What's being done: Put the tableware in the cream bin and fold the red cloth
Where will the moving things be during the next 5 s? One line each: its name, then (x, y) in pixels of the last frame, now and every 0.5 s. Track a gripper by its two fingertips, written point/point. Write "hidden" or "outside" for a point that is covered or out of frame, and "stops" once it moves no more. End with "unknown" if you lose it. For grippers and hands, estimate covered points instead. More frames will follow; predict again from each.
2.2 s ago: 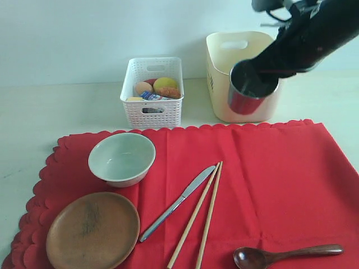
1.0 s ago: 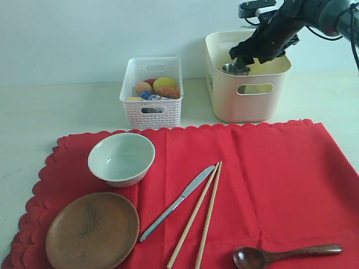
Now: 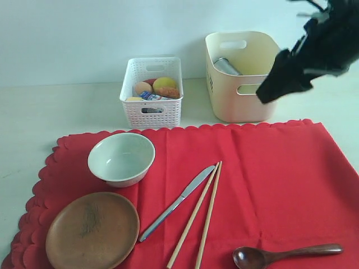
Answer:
dark wooden spoon: (282, 255) (282, 255) (282, 255) (283, 258) (268, 189) (245, 78) (244, 30) (249, 43) (243, 63) hidden hidden
robot's right gripper: (261, 91)/(289, 78) (306, 250)/(292, 208) outside/(290, 234) outside/(303, 259) (305, 251)/(303, 242) (246, 81)/(252, 76) (243, 40)/(249, 38) (247, 51)/(252, 50) (233, 65)/(257, 59) (235, 50)/(261, 44) (238, 96)/(259, 94)

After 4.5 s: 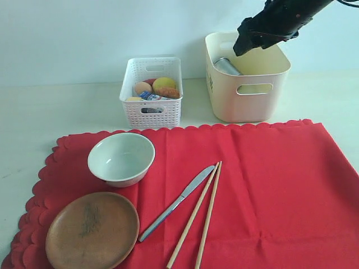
wooden chopstick: (194, 215) (194, 215) (194, 215) (194, 215) (194, 215) (194, 215) (201, 215) (208, 215) (218, 183) (246, 112) (252, 62)
wooden chopstick: (210, 215) (210, 215) (210, 215) (210, 215) (210, 215) (210, 215) (210, 215) (211, 215) (220, 183) (249, 112) (254, 62)
robot's right gripper: (236, 52)/(261, 46) (239, 100)/(260, 99) (229, 160)/(253, 151) (194, 194)/(222, 185) (189, 195)/(222, 193) (180, 207)/(214, 207) (190, 213)/(223, 212) (203, 210)/(207, 210) (205, 184)/(210, 184) (240, 114)/(245, 114) (249, 13)/(254, 12)

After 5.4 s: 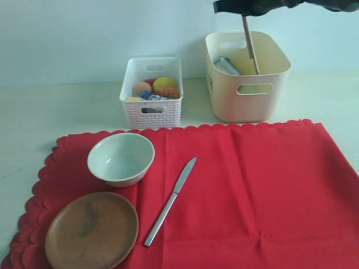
wooden chopstick: (247, 32) (241, 61) (239, 69) stops
wooden chopstick: (248, 34) (248, 64) (249, 73) stops
robot's right gripper: (239, 5)/(243, 4) (235, 61)/(256, 52) (263, 27)/(270, 25) (271, 32)/(271, 32) (302, 28)/(302, 27) (336, 6)/(336, 6) outside (336, 3)/(336, 3) (330, 13)/(331, 13) (324, 21)/(324, 21) (322, 20)/(322, 20)

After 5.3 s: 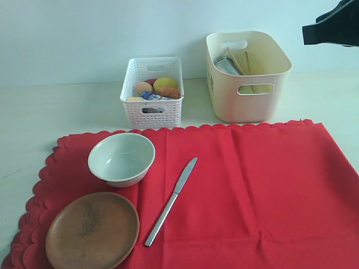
pale green bowl: (122, 159) (122, 159) (122, 159) (122, 159) (122, 159) (122, 159) (125, 155) (133, 113) (174, 42) (241, 23) (245, 59)
robot's right gripper: (320, 23)/(320, 23) (312, 29)/(312, 29) (276, 30)/(278, 29) (226, 57)/(257, 47) (162, 121)/(190, 108) (139, 142)/(166, 130) (146, 156)/(157, 151) (143, 111)/(145, 110) (213, 12)/(216, 12) (261, 18)/(263, 18) (260, 50)/(271, 48)

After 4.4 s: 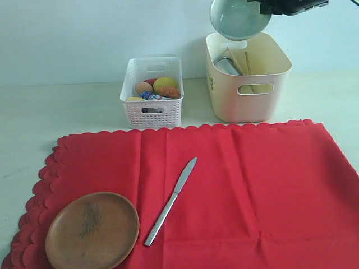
pale green bowl: (240, 15) (246, 54) (245, 82) stops
brown wooden plate: (93, 231) (93, 231) (93, 231) (93, 231) (93, 231) (93, 231) (87, 237) (88, 245) (94, 228) (127, 154) (187, 47)
robot's right gripper: (262, 10)/(264, 10) (264, 48)/(267, 48) (243, 12)/(269, 14) (152, 64)/(169, 62) (116, 204)/(133, 189) (111, 213)/(132, 197) (110, 230)/(128, 218) (115, 228)/(119, 226) (114, 194)/(118, 192) (145, 125)/(148, 124) (215, 20)/(218, 20)

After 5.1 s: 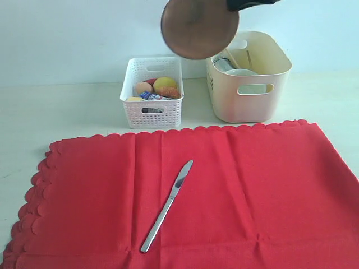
brown wooden plate: (200, 24) (250, 22) (245, 51) (244, 69) (245, 78) stops
robot's right gripper: (230, 5)/(234, 5) (275, 11)/(279, 11) (267, 45)/(271, 45) (258, 54)/(274, 55) (257, 29)/(282, 34) (263, 14)/(286, 20) (232, 100)/(257, 95) (177, 187)/(205, 173) (147, 223)/(176, 213) (149, 218)/(178, 212) (140, 223)/(169, 220)

